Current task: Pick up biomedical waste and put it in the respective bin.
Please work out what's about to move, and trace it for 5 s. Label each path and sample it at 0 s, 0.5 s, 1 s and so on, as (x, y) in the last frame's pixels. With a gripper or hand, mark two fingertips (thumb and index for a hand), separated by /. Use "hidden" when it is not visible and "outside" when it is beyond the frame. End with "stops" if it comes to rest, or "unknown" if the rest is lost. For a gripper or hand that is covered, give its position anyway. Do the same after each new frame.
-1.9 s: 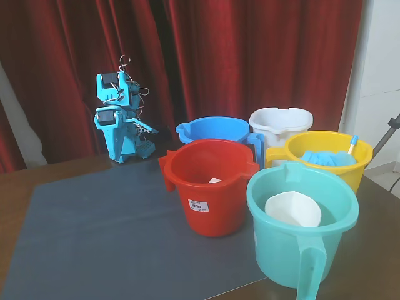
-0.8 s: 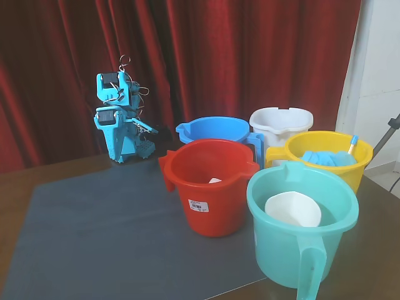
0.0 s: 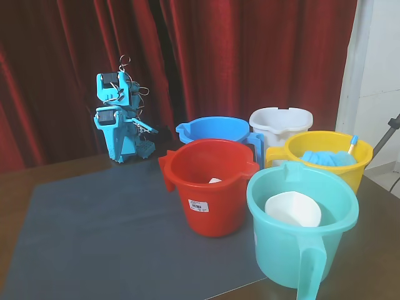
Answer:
white latex glove: (211, 195) (211, 195) (157, 104) (133, 120) (117, 162) (101, 204) (101, 204) (101, 204) (101, 204) (101, 204) (100, 207)
red plastic mug: (209, 186) (209, 186) (209, 186) (209, 186) (208, 186) (208, 186) (199, 193) stops
human hand on the left: outside (203, 182)/(220, 184) (137, 72)/(157, 68) outside outside outside outside outside outside outside outside
gripper: (117, 160)/(117, 160) (117, 160)/(117, 160) (117, 160)/(117, 160) (117, 160)/(117, 160) (117, 160)/(117, 160) (113, 160)/(108, 157) (110, 156)/(97, 145) (106, 137)/(95, 138) (108, 172)/(100, 190) (113, 188)/(107, 207) (102, 206)/(98, 214)

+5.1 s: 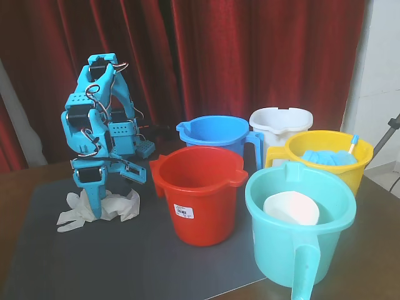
white latex glove: (100, 208) (101, 208) (101, 207) (105, 191) (104, 154) (167, 112) (211, 124) (219, 144) hidden hidden hidden
gripper: (103, 208)/(100, 216) (109, 208)/(103, 224) (100, 213)/(100, 214) (106, 199)/(106, 199) (91, 152)/(90, 152) (160, 105)/(160, 105) (211, 123)/(210, 123) (214, 137)/(214, 138) (179, 114)/(164, 116) (111, 86)/(108, 84) (116, 134)/(116, 134)

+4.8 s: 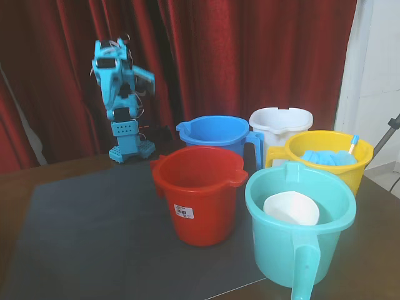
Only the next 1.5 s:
gripper: (110, 110)/(110, 109) (123, 161)/(123, 160) stops

